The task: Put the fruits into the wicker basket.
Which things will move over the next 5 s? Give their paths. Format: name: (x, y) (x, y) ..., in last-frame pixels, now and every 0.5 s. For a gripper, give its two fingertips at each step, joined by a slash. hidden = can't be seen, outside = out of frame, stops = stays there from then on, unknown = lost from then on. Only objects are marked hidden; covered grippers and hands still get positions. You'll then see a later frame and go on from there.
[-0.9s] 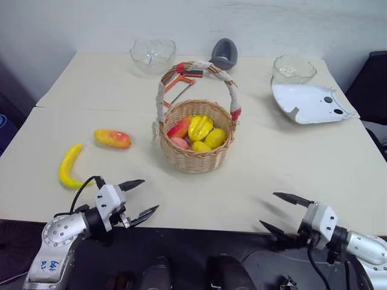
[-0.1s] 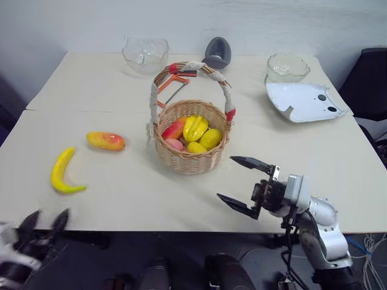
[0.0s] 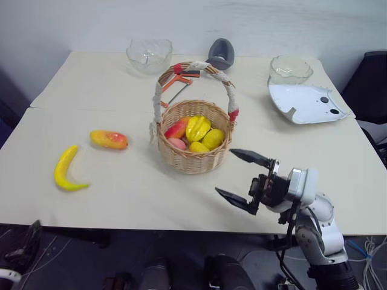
yellow banana: (64, 169) (66, 168) (61, 169) (62, 156) (157, 114) (192, 128) (195, 133) (199, 133) (198, 134) (202, 133) (197, 133)
yellow-red mango: (109, 140) (111, 138) (106, 140) (102, 141) (102, 141) (101, 141) (101, 141) (106, 139) (104, 140) (110, 139) (109, 134)
left gripper: (12, 230)/(39, 221) (21, 182)/(46, 170) (43, 187)/(56, 172) (60, 184)/(71, 159) (153, 113)/(164, 117) (178, 104)/(195, 121) (119, 121)/(136, 141) (53, 158)/(75, 163) (86, 137)/(93, 135) (101, 137)/(109, 130) (103, 134)/(109, 128)
right gripper: (229, 150)/(215, 188) (226, 145)/(212, 184) (226, 153)/(213, 189) (233, 159)/(220, 191) (248, 154)/(230, 183) (250, 153)/(230, 181) (245, 147)/(226, 176) (237, 146)/(221, 176) (235, 149)/(218, 179) (235, 154)/(219, 183) (240, 155)/(223, 184)

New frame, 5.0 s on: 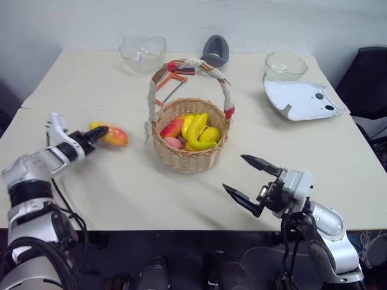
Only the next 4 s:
yellow banana: (197, 133) (201, 132) (198, 131) (196, 131) (231, 139) (266, 146) (310, 153) (324, 156) (322, 154)
yellow-red mango: (109, 134) (174, 125) (180, 114) (182, 118) (222, 122) (261, 127) (314, 134) (328, 137) (324, 136)
wicker basket: (190, 126) (193, 125) (190, 125) (187, 125) (226, 129) (264, 132) (310, 139) (322, 142) (319, 141)
left gripper: (103, 134)/(109, 128) (166, 111)/(178, 125) (170, 98)/(193, 109) (129, 136)/(138, 163) (141, 144)/(146, 171) (152, 153)/(154, 179) (160, 153)/(160, 180) (148, 154)/(151, 180) (129, 177)/(137, 204)
right gripper: (240, 155)/(223, 184) (259, 152)/(239, 178) (259, 137)/(239, 157) (232, 98)/(220, 118) (265, 116)/(257, 129) (298, 134)/(293, 140) (341, 142)/(332, 145) (376, 153)/(352, 167) (306, 170)/(290, 198)

